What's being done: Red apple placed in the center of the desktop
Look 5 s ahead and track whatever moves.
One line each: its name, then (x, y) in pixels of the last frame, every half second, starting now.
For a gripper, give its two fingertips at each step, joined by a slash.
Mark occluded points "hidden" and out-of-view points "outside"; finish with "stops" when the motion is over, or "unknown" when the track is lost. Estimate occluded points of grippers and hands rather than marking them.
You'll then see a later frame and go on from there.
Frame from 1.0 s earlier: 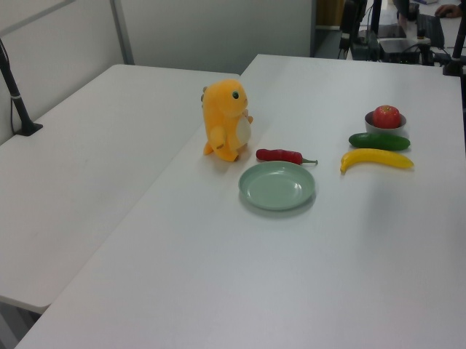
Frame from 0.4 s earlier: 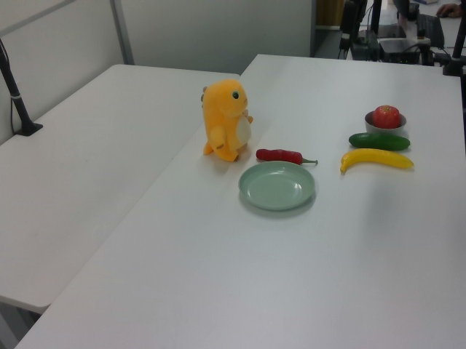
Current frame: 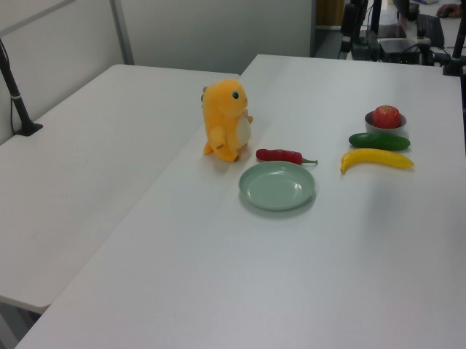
red apple: (387, 119) (387, 119) (387, 119) (387, 119) (387, 119) (387, 119) (387, 119) (387, 119) (387, 119) (387, 107) (385, 78)
gripper: (353, 42)/(345, 52) (367, 55)/(363, 66) (388, 81)/(387, 95) (392, 82)/(388, 96) (392, 92)/(387, 106) (390, 102)/(387, 117) (390, 106)/(387, 122) (390, 108)/(387, 123) (389, 111)/(387, 122) (388, 105)/(386, 116) (392, 68)/(390, 77)

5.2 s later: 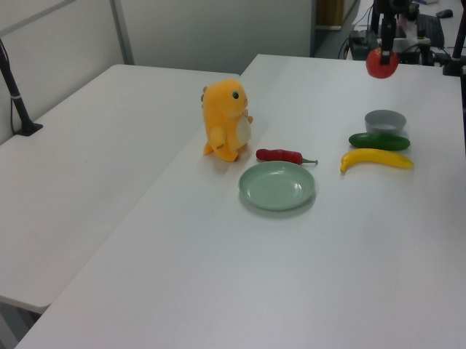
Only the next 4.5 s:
red apple: (382, 63) (366, 74) (349, 111) (336, 156) (330, 184) (329, 191) stops
gripper: (386, 55)/(385, 64) (369, 65)/(370, 74) (351, 98)/(352, 109) (338, 148)/(338, 161) (333, 174)/(334, 187) (331, 181)/(331, 195) (330, 177)/(332, 195) (333, 153)/(333, 170) (349, 80)/(345, 94) (365, 46)/(356, 57)

